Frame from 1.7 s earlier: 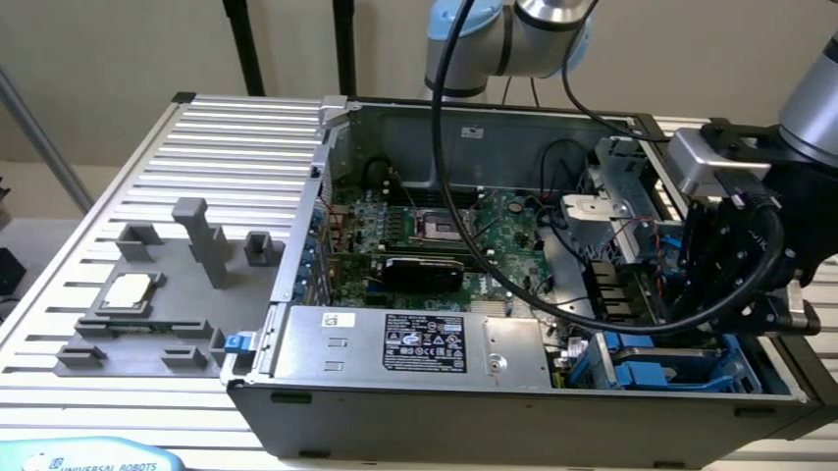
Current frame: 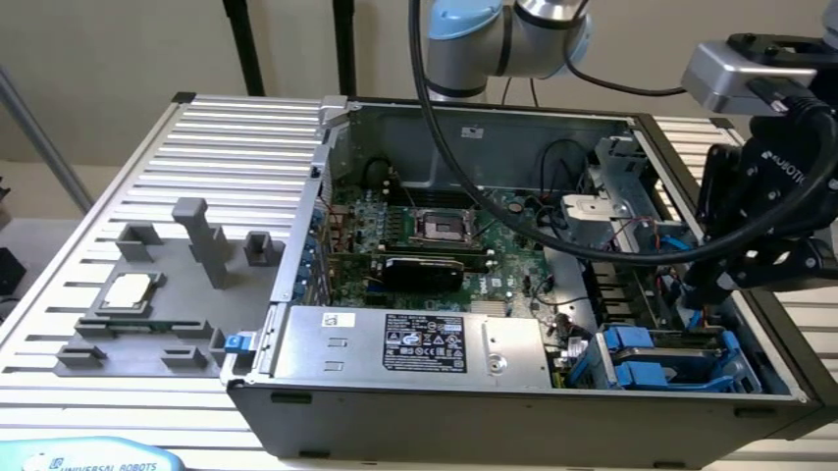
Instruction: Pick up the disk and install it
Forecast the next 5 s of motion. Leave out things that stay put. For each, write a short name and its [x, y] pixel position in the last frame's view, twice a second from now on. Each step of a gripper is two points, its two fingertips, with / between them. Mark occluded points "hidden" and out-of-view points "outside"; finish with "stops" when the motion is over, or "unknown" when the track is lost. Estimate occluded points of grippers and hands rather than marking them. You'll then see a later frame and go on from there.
gripper: [697, 285]/[706, 300] [693, 280]/[700, 294] [686, 283]/[693, 297] [681, 282]/[688, 296] [683, 285]/[690, 298] [688, 287]/[695, 301] [688, 291]/[696, 304] [691, 297]/[694, 303] [686, 296]/[689, 302] [680, 299]/[683, 306] [680, 311]/[684, 317]

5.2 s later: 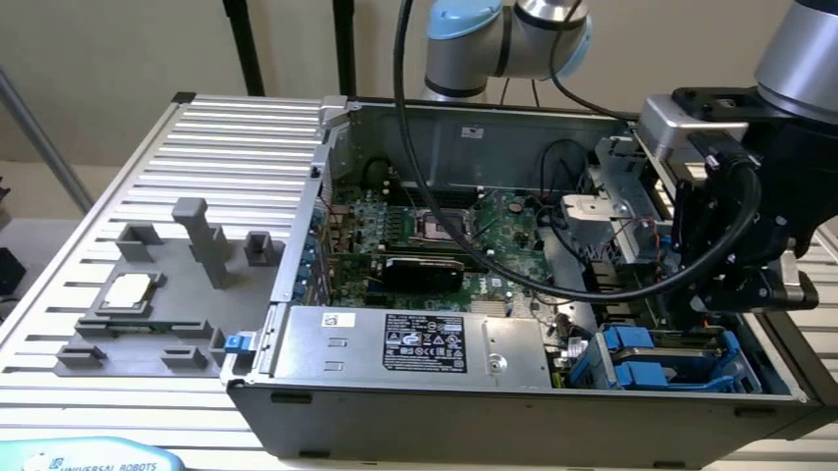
gripper: [680, 314]/[683, 320] [678, 315]/[682, 322] [677, 317]/[680, 324] [674, 320]/[677, 326] [673, 322]/[676, 328] [673, 323]/[676, 330] [672, 324]/[675, 330] [672, 325]/[675, 331] stops

